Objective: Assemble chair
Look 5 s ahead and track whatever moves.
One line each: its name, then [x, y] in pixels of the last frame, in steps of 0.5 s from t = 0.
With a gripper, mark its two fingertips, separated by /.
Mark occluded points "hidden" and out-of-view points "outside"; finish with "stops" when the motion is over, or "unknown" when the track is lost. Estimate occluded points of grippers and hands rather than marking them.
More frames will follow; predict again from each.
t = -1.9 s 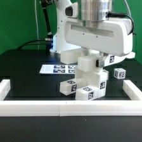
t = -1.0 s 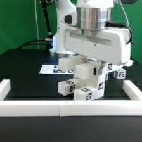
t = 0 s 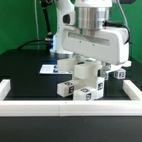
gripper: [81, 69]/[99, 75] [83, 56]/[102, 61] [103, 40]/[122, 43] [104, 42]/[123, 44] [120, 41]/[137, 44] [126, 45]/outside [128, 46]/outside [131, 52]/outside [128, 55]/[140, 61] [121, 61]/[133, 68] [115, 66]/[127, 74]

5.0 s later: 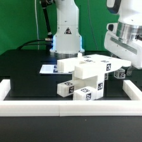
white cube nut with markers: [120, 73] [120, 73] [120, 73] [120, 73] [121, 70] [127, 57] [126, 49] [123, 44] [121, 41] [119, 41] [116, 41]
gripper: [115, 66]/[127, 74] [114, 68]/[126, 76] [113, 70]/[124, 79] [117, 72]/[122, 76] [118, 71]/[123, 75] [124, 59]/[130, 61] [126, 47]/[132, 49] [121, 46]/[127, 48] [117, 42]/[125, 43] [114, 44]/[123, 45] [112, 42]/[121, 44]

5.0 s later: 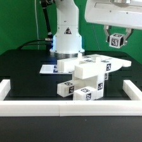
white cube nut with markers: [116, 41] [105, 43] [101, 46] [100, 49] [99, 52] [100, 52] [101, 51] [102, 50] [101, 52] [99, 53] [98, 55]
gripper: [112, 42]/[121, 44] [100, 45]/[110, 47] [96, 47]/[106, 49] [94, 51]/[105, 53] [94, 53]/[104, 55] [94, 54]/[104, 56] [95, 54]/[105, 56] [96, 53]/[106, 54] [95, 54]/[105, 55] [93, 55]/[103, 56] [93, 56]/[103, 58]

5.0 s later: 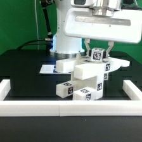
white cube nut with markers: [98, 55] [97, 55] [96, 56] [95, 56] [95, 56] [95, 56] [95, 56] [95, 56] [95, 56] stops
gripper: [93, 56]/[103, 58] [91, 56]/[102, 58] [85, 56]/[109, 59] [84, 48]/[108, 51] [79, 46]/[102, 49] [79, 47]/[102, 49] [85, 45]/[108, 43] [83, 49]/[106, 49] [83, 54]/[106, 54] [86, 55]/[102, 55] [89, 55]/[99, 55]

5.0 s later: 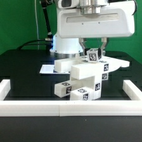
white chair backrest: [92, 65] [93, 65] [93, 65] [93, 65] [96, 65] [98, 66] stops
gripper: [89, 55]/[99, 55] [90, 55]/[98, 55] [92, 54]/[97, 55] [93, 54]/[95, 56] [95, 54]/[95, 56] [98, 54]/[94, 56] [94, 53]/[97, 56] [90, 53]/[105, 56] [86, 53]/[107, 55] [90, 54]/[103, 55] [92, 54]/[101, 55]

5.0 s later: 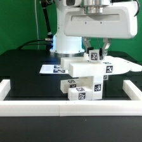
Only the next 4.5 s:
gripper: [92, 54]/[101, 55] [93, 54]/[100, 55] [95, 54]/[99, 55] [98, 54]/[99, 55] [102, 54]/[99, 56] [99, 52]/[102, 56] [94, 54]/[108, 57] [89, 54]/[110, 57] [88, 54]/[108, 56] [93, 54]/[103, 55]

